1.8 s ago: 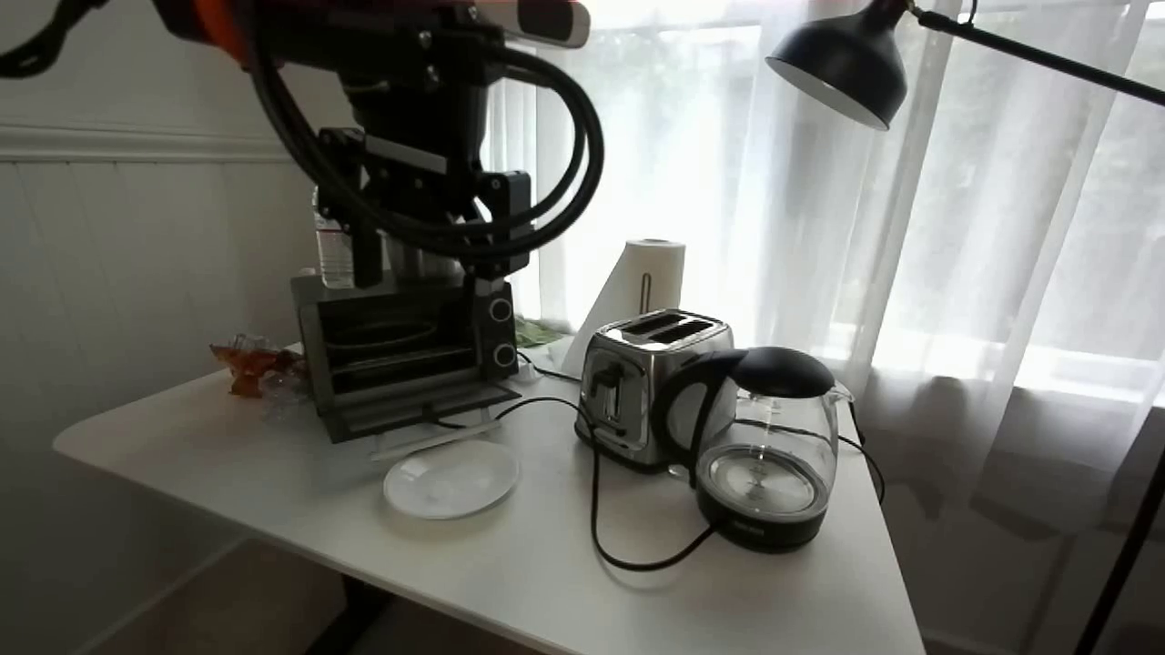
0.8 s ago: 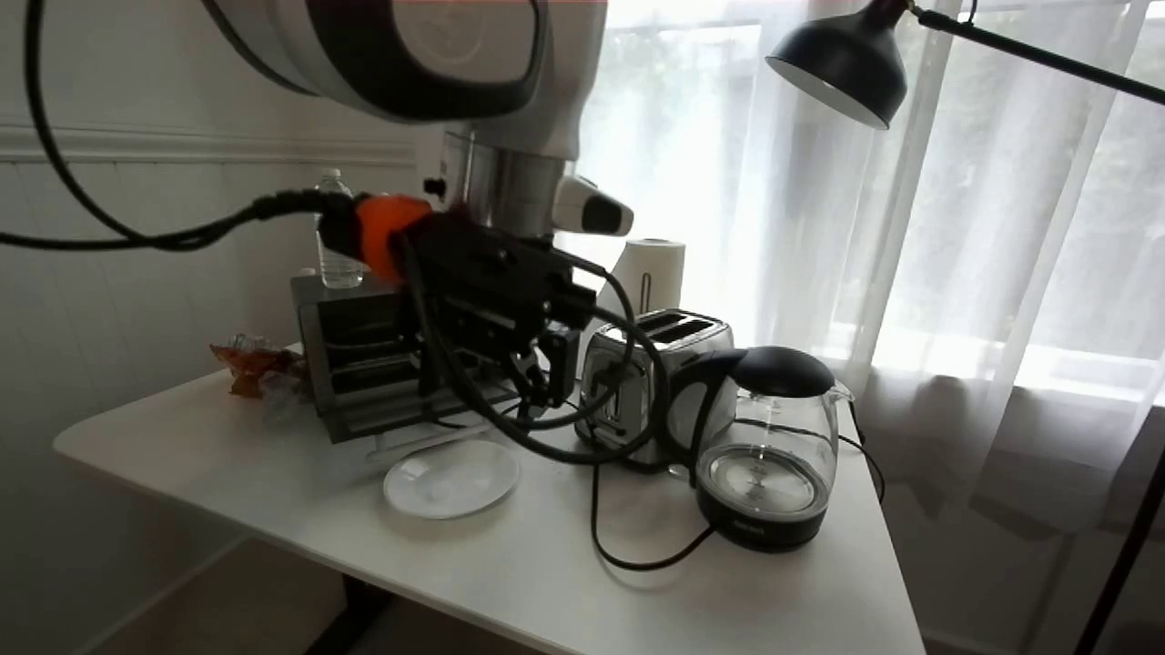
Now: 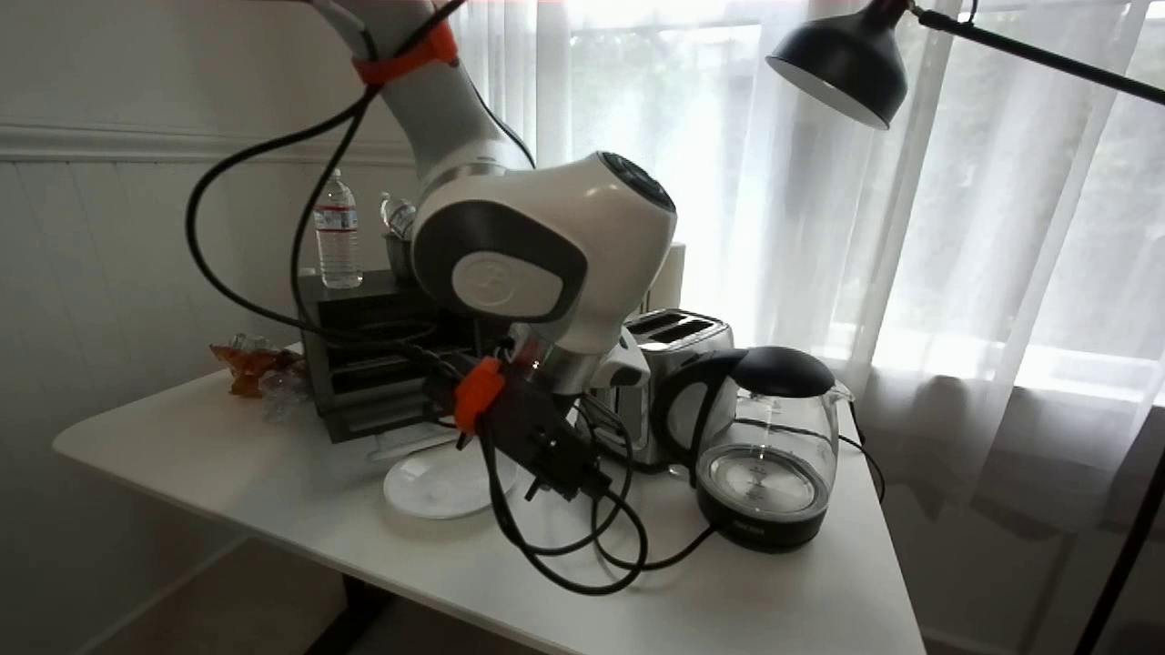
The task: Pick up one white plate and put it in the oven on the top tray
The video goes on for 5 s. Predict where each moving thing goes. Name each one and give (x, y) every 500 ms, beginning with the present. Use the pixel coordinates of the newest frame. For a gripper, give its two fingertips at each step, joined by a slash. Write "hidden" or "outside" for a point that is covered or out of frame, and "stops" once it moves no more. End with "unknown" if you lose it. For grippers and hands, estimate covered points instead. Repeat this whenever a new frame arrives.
gripper: (527, 494)/(464, 448) (530, 496)/(468, 450) (535, 495)/(477, 449) (531, 502)/(481, 453) (518, 497)/(489, 466) (507, 493)/(491, 476) (501, 482)/(495, 476) (506, 485)/(496, 474) (511, 484)/(507, 480) (514, 482)/(510, 478) (517, 475)/(514, 472)

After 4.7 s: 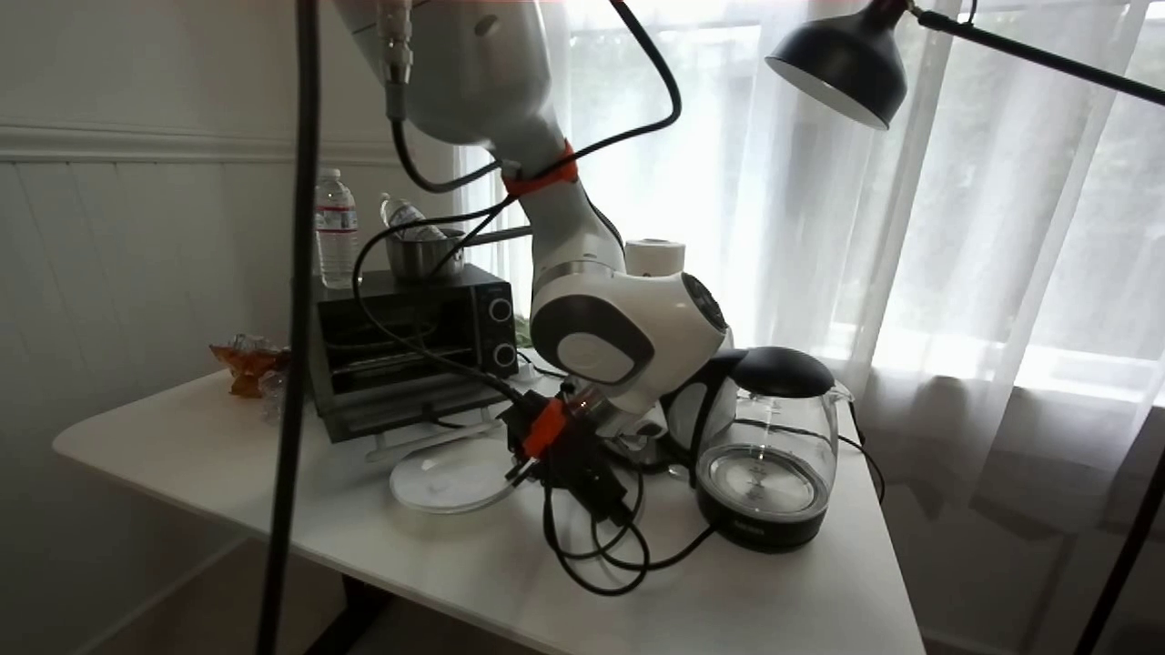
white plate: (455, 469) (460, 468) (471, 468) (489, 469) (510, 457) (494, 399) (455, 356) (440, 354) (427, 352) (411, 347) (397, 340)
gripper: (514, 481)/(511, 477) (520, 469)/(518, 466) (529, 461)/(527, 459) (546, 469)/(545, 467) (564, 462)/(563, 459) (553, 406)/(551, 403) (504, 363)/(502, 360) (475, 366)/(474, 364) (464, 363)/(463, 360) (445, 356)/(444, 354) (429, 350)/(428, 348)

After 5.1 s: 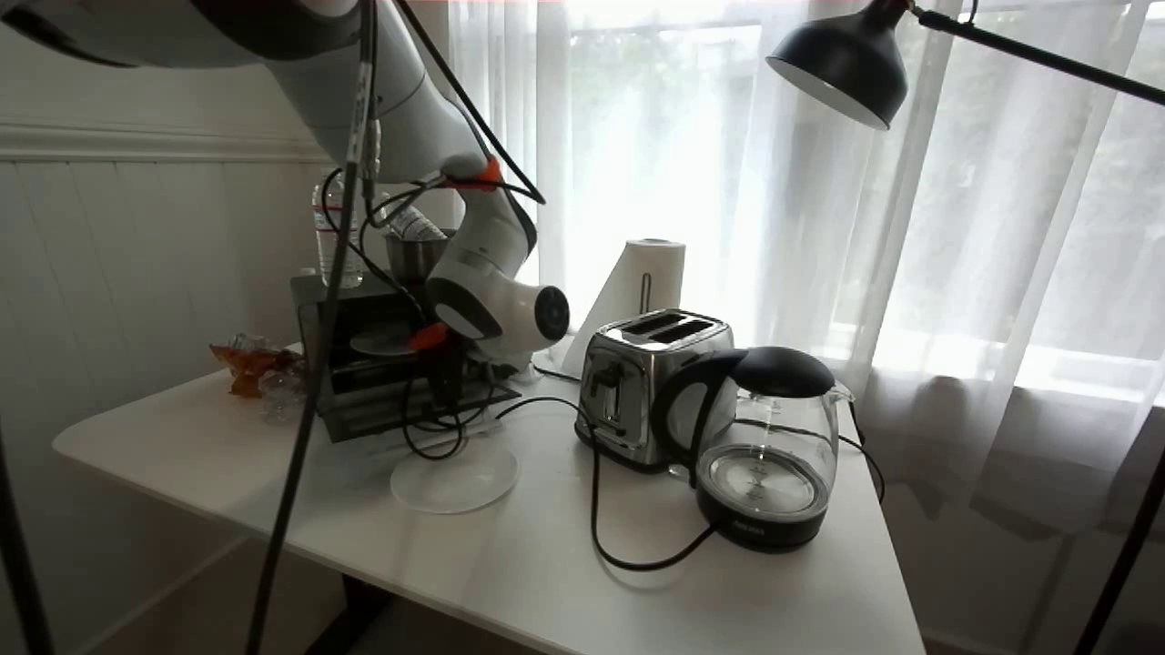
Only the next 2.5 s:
gripper: (427, 349)/(427, 347) (429, 363)/(422, 344) (433, 376)/(417, 334) (426, 378)/(403, 334) (432, 355)/(395, 317) (426, 352)/(383, 324)

